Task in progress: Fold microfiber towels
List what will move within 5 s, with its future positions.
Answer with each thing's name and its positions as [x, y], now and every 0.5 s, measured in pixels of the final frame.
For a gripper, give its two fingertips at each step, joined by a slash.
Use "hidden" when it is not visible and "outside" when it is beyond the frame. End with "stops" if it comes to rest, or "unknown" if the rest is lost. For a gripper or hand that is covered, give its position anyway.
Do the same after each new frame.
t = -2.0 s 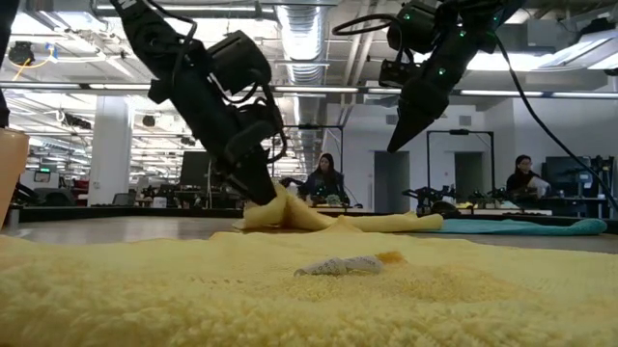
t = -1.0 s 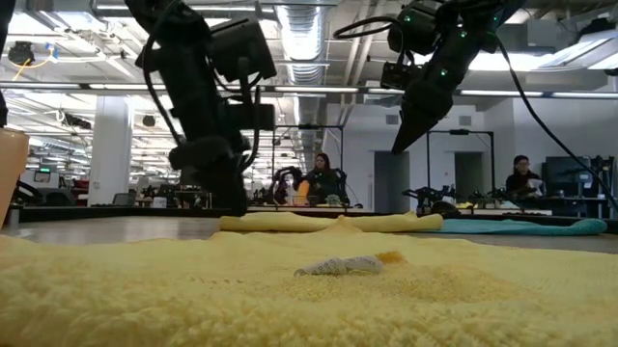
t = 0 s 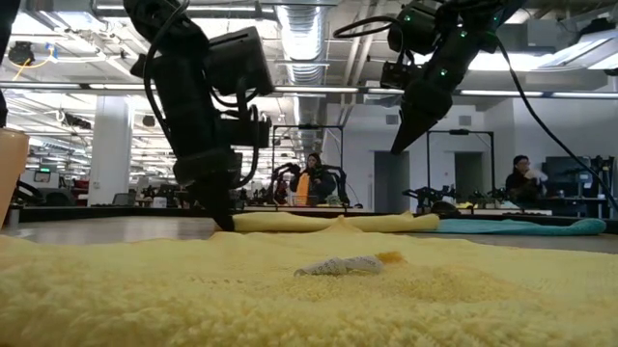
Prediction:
folded yellow towel: [327, 223] [297, 218] [305, 204] [343, 208] [355, 211] [363, 213] [364, 214] stops
robot's left gripper: [215, 239]/[215, 241] [238, 191]/[238, 191] [296, 159]/[296, 159] [357, 167]/[357, 167] [380, 181]/[380, 181] [385, 179]/[385, 181] [360, 170]/[361, 173] [325, 110]/[330, 107] [319, 91]/[325, 87] [321, 90]/[326, 86] [313, 94]/[319, 89]
robot's right gripper: [393, 153]/[393, 153] [407, 130]/[407, 132] [418, 122]/[417, 125] [423, 125]/[421, 128] [431, 129]/[428, 132] [433, 130]/[430, 133] [433, 130]/[430, 133] [408, 129]/[401, 134] [387, 193]/[378, 191] [383, 206]/[377, 200] [412, 214]/[410, 205]

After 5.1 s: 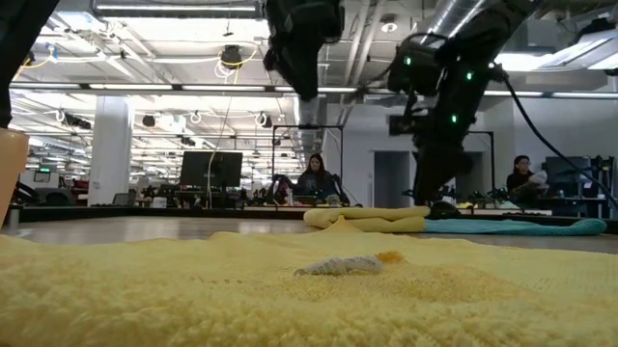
folded yellow towel: [366, 219] [366, 219] [366, 219] [367, 219] [370, 219] [375, 219] [351, 204] [294, 159] [204, 78] [94, 51] [2, 98]
robot's left gripper: [308, 101]/[313, 98] [302, 174]/[317, 167] [312, 217]/[328, 206] [317, 219]/[332, 208] [326, 227]/[342, 215] [332, 241]/[336, 239] [334, 198]/[334, 198] [279, 126]/[279, 126] [203, 34]/[203, 34] outside outside
robot's right gripper: [418, 206]/[415, 198] [421, 128]/[421, 129] [423, 114]/[423, 118] [423, 114]/[423, 118] [423, 115]/[423, 118] [422, 118]/[423, 121] [422, 118]/[423, 122] [422, 109]/[420, 116] [413, 80]/[407, 94] [407, 26]/[395, 51] [409, 1]/[394, 31]

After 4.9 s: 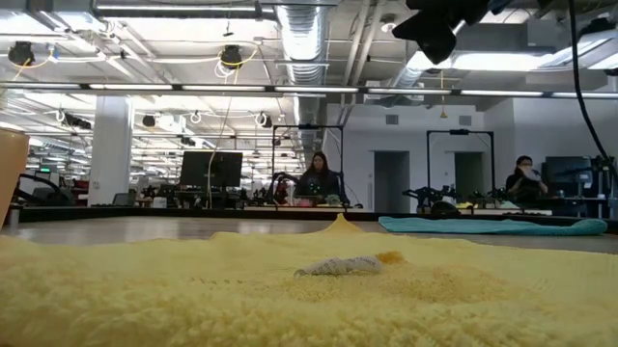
robot's left gripper: outside outside outside outside outside [207, 80]/[219, 64] [310, 109]/[318, 90] [319, 116]/[326, 98] [325, 107]/[332, 88] stops
robot's right gripper: [409, 5]/[394, 34] outside/[392, 27] outside/[392, 27] outside/[392, 27] [416, 13]/[406, 43] [527, 83]/[515, 98] [565, 138]/[554, 144] [567, 184]/[549, 185] [566, 213]/[548, 211] [563, 234]/[544, 230] [554, 234]/[546, 233]

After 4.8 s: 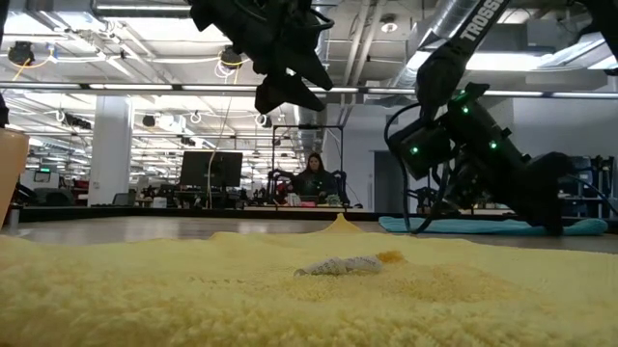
teal towel: [492, 227] [489, 225] [488, 212] [481, 209] [475, 207] [474, 205] [475, 201] [477, 195] stops
robot's left gripper: [323, 108]/[330, 90] [325, 126]/[328, 116] [368, 174]/[372, 174] [397, 197]/[405, 204] [423, 199]/[434, 207] [403, 222]/[416, 230] [380, 222]/[391, 230] [371, 219]/[378, 227] [392, 216]/[399, 222] [408, 219]/[410, 228] [426, 192]/[436, 197]
robot's right gripper: [559, 235]/[544, 232] [530, 223]/[528, 223] [503, 189]/[503, 189] [493, 188]/[493, 188] [476, 175]/[476, 175] [478, 174]/[477, 174] [489, 168]/[489, 168] [484, 147]/[484, 147] [479, 148]/[479, 148] [478, 147]/[478, 148] [474, 148]/[474, 148]

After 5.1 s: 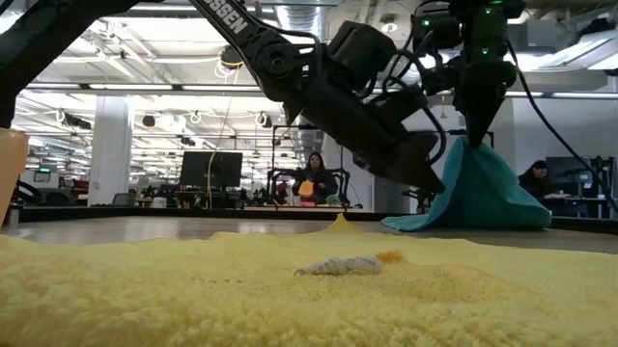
teal towel: [479, 195] [479, 195] [478, 195] [474, 195] [463, 193] [443, 190] [426, 214] [409, 208] [399, 204] stops
robot's left gripper: [430, 186]/[441, 190] [430, 196]/[442, 199] [415, 223]/[427, 229] [392, 222]/[397, 227] [374, 218]/[374, 218] [348, 183]/[348, 183] [343, 181]/[343, 181] [332, 149]/[332, 149] [330, 150]/[330, 150] stops
robot's right gripper: [474, 148]/[474, 148] [474, 148]/[474, 148] [473, 148]/[472, 148] [473, 148]/[472, 149] [476, 148]/[475, 149] [470, 145]/[469, 147] [463, 135]/[456, 140] [471, 147]/[461, 152] [498, 193]/[484, 198] [516, 232]/[501, 234] [491, 227]/[479, 227]

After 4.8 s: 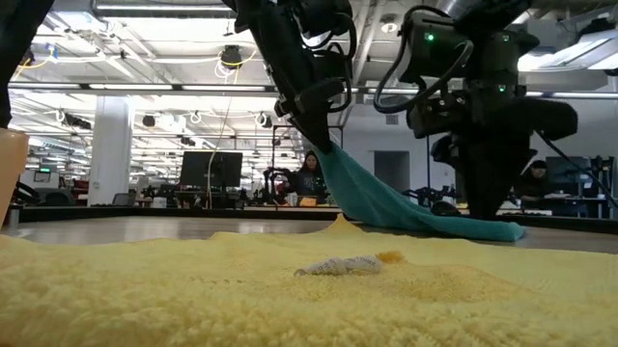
teal towel: [399, 204] [399, 205] [399, 205] [398, 205] [399, 203] [401, 200] [391, 205] [385, 208] stops
robot's left gripper: [327, 152]/[327, 152] [326, 153]/[326, 153] [325, 154]/[325, 154] [324, 154]/[324, 154] [314, 159]/[314, 159] [302, 160]/[302, 160] stops
robot's right gripper: [489, 216]/[477, 217] [498, 226]/[487, 229] [503, 222]/[491, 227] [497, 241]/[493, 242] [495, 205]/[495, 205] [499, 187]/[498, 188] [485, 198]/[479, 202] [481, 206]/[468, 213] [484, 217]/[471, 226] [477, 216]/[467, 223] [474, 220]/[473, 220]

